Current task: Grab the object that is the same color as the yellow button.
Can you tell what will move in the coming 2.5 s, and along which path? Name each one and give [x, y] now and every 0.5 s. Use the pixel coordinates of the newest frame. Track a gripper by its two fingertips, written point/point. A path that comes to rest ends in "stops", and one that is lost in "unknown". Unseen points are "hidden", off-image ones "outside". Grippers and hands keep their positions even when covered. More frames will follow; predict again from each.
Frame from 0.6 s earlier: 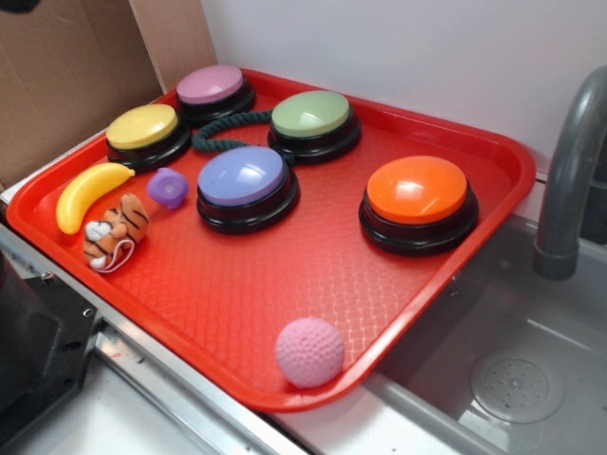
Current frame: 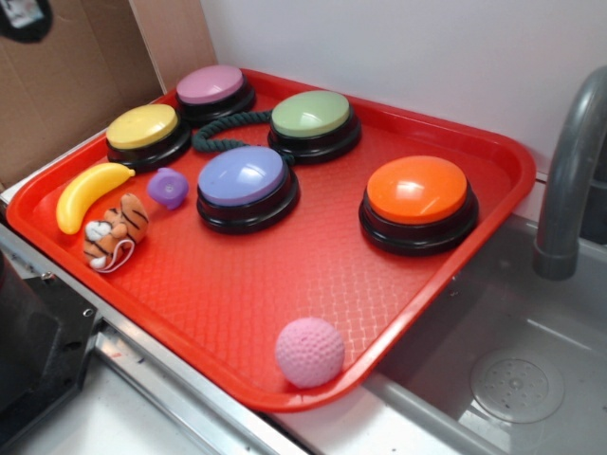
yellow toy banana: [87, 191] [87, 191] [87, 191] [85, 190] [92, 190] [108, 169]
robot's right gripper: outside/[39, 29] [26, 90]/[74, 97] [40, 142]/[94, 149] [61, 180]/[115, 188] [77, 202]/[115, 205] [98, 174]/[133, 183]

